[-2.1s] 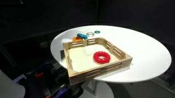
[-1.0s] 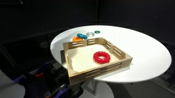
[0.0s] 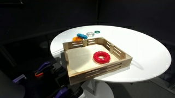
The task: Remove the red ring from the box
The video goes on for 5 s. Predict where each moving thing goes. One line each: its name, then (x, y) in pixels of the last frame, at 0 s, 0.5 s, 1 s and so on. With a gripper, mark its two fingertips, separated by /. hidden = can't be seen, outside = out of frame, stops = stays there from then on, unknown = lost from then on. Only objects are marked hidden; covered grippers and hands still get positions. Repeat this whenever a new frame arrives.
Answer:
gripper: outside (94, 7)/(84, 8) (94, 7)/(84, 8) (101, 12)/(91, 11) (102, 32)/(93, 27) (98, 47)/(91, 40) (101, 56)/(93, 48) (101, 59)/(93, 51) (100, 59)/(95, 53) (99, 57)/(97, 55) (100, 56)/(98, 54)

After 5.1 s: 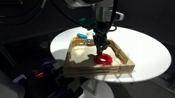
red ring: (103, 59) (103, 59) (103, 59) (103, 59) (103, 59) (103, 59) (103, 59) (104, 59) (104, 58) (105, 57) (105, 54)
gripper: (100, 56)/(98, 54) (100, 49)/(99, 48) (102, 48)/(97, 44) (104, 52)/(96, 46) (105, 56)/(98, 49) (105, 59)/(98, 52) (105, 59)/(98, 52) (106, 58)/(98, 51) (105, 58)/(99, 52) (104, 57)/(101, 54) (104, 54)/(101, 52)

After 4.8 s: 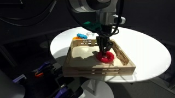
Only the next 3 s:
red ring: (105, 57) (104, 48) (100, 35) (94, 29) (92, 35) (92, 38) (92, 38)
gripper: (104, 56)/(101, 54) (103, 49)/(101, 47) (100, 36)/(97, 35) (92, 29)/(90, 28) (91, 28)/(85, 27) (90, 28)/(84, 27) (89, 23)/(82, 22)

